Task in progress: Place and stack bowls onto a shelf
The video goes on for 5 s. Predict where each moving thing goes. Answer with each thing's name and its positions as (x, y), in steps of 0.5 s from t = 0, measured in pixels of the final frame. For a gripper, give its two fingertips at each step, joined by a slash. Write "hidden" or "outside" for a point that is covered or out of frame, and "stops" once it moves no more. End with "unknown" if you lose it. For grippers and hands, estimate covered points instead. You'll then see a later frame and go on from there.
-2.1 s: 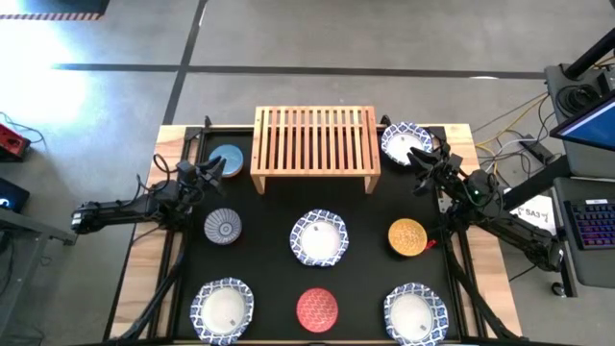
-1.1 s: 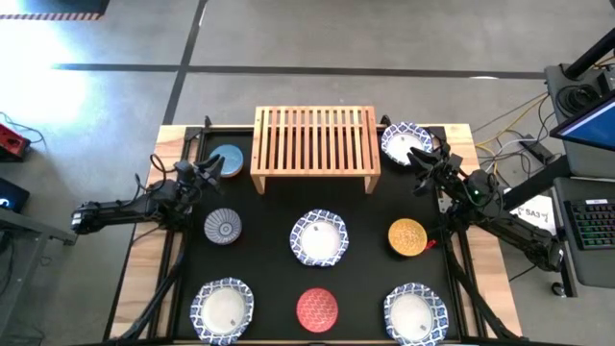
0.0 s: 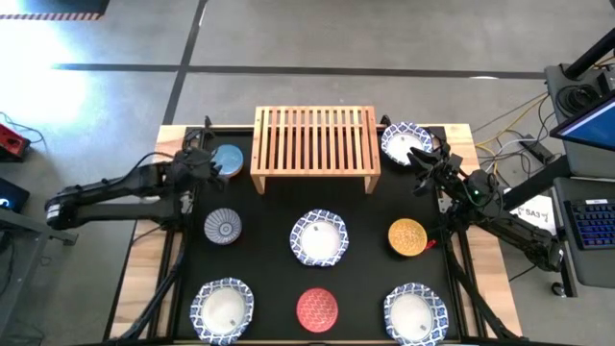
light blue bowl: (226, 161) (226, 161) (226, 161) (226, 161) (226, 161) (226, 161) hidden hidden hidden (263, 133) (270, 134)
left gripper: (218, 154)/(222, 188) (219, 156)/(231, 185) (223, 160)/(236, 187) (225, 163)/(239, 187) (227, 166)/(237, 182) (230, 170)/(233, 177) (227, 165)/(230, 170) (223, 158)/(226, 162) (240, 153)/(242, 158) (257, 149)/(259, 154) (269, 149)/(271, 154)

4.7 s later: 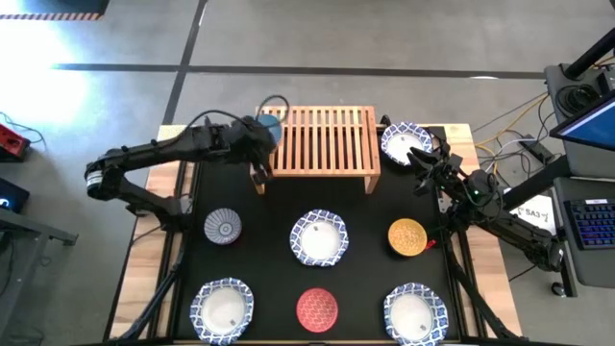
light blue bowl: (263, 133) (274, 136) (277, 136) (277, 135) (283, 133) stops
left gripper: (263, 147)/(265, 152) (273, 150)/(275, 155) (276, 150)/(278, 156) (272, 141)/(281, 167) (273, 139)/(282, 167) (251, 150)/(264, 184) (236, 170)/(249, 205) (232, 203)/(239, 231) (228, 230)/(230, 252) (228, 236)/(229, 248) (232, 227)/(232, 233)

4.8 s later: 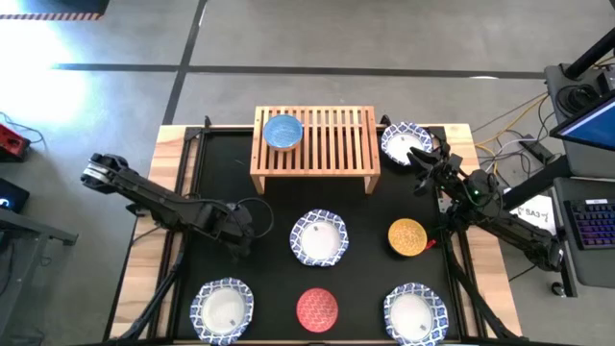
striped bowl with pink outside: hidden hidden (247, 159) (253, 144) (262, 136) (271, 128) (274, 125) (277, 126) stops
left gripper: (229, 239)/(229, 245) (236, 209)/(237, 215) (244, 179)/(244, 185) (250, 158)/(252, 164) (258, 149)/(261, 155) (267, 141)/(270, 146) (269, 138)/(272, 143) (272, 138)/(274, 143) (274, 138)/(277, 143) stops

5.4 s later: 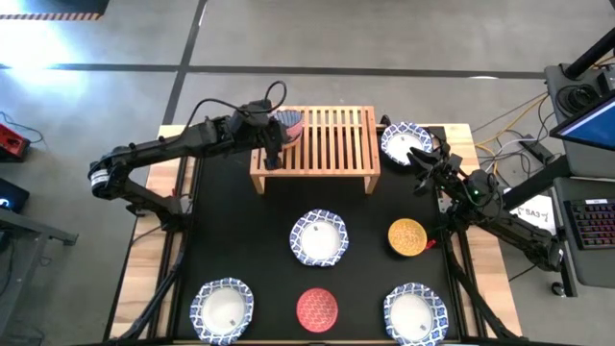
left gripper: (280, 137)/(283, 142) (278, 136)/(282, 143) (275, 133)/(284, 154) (280, 152)/(292, 187) (279, 173)/(292, 206) (282, 180)/(292, 213) (281, 185)/(292, 218) (280, 187)/(290, 219) (278, 189)/(287, 222) (277, 196)/(284, 229) (276, 200)/(283, 232)
right gripper: (410, 150)/(416, 192) (410, 150)/(416, 192) (410, 150)/(416, 192) (410, 150)/(416, 192) (410, 150)/(416, 192) (411, 152)/(417, 192) (411, 161)/(418, 193) (397, 176)/(404, 200) (384, 197)/(393, 220) (381, 220)/(398, 238) (384, 229)/(399, 240)

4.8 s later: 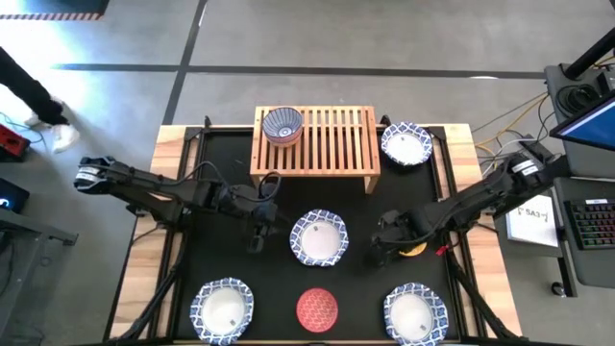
yellow bowl with blue outside: (407, 237) (407, 237) (386, 248) (365, 258) (343, 268) (324, 280) (314, 268) (310, 264) (309, 262) (307, 259) (306, 258)
left gripper: (276, 200)/(283, 232) (276, 201)/(283, 234) (279, 206)/(281, 239) (283, 211)/(279, 244) (286, 216)/(277, 249) (300, 235)/(284, 266) (306, 237)/(288, 268) (306, 237)/(288, 268) (302, 240)/(288, 263) (298, 244)/(288, 259) (295, 246)/(288, 255)
right gripper: (381, 226)/(401, 241) (388, 235)/(396, 239) (377, 249)/(381, 250) (365, 263)/(365, 260) (354, 277)/(350, 270) (343, 286)/(338, 281) (335, 271)/(330, 266) (332, 264)/(326, 260) (329, 260)/(324, 257) (327, 256)/(322, 253) (326, 253)/(320, 250)

